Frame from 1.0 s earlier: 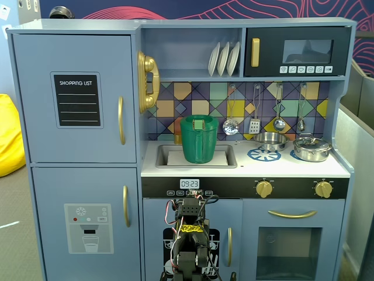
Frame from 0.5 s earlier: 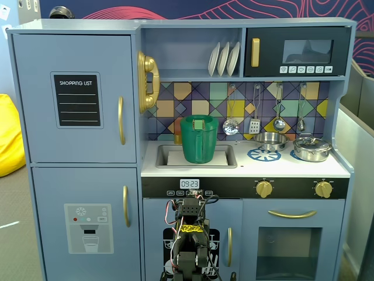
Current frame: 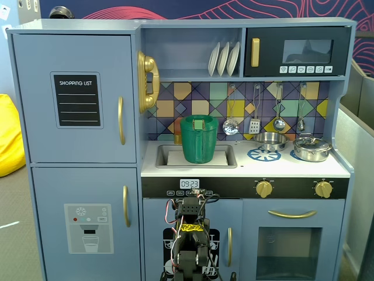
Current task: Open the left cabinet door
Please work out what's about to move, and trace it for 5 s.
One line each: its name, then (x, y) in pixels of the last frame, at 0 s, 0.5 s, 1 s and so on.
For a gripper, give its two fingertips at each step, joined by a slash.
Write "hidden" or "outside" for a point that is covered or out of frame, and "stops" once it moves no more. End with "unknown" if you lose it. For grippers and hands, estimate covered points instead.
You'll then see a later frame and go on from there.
blue cabinet door with shopping list: (78, 100) (78, 100) (78, 100) (78, 100) (77, 101) (77, 101) (73, 104) (74, 104) (74, 104) (73, 104) (59, 109)
gripper: (200, 251)/(200, 251) (188, 207)/(188, 207) (163, 146)/(163, 146) (139, 134)/(135, 136) (128, 125)/(119, 129) (117, 126)/(108, 131) (103, 128)/(96, 134) (118, 126)/(111, 131) (142, 123)/(135, 126) (137, 131)/(132, 134) (103, 139)/(98, 144)

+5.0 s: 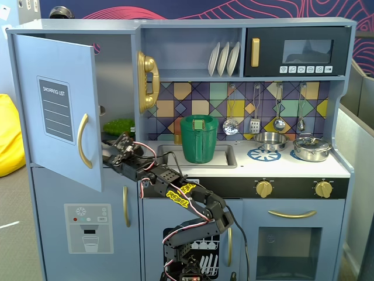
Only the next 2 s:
blue cabinet door with shopping list: (59, 109) (55, 111) (50, 112) stops
gripper: (103, 139)/(98, 144) (79, 142)/(75, 148) (137, 131)/(133, 134) (189, 185)/(184, 185) (197, 239)/(192, 239)

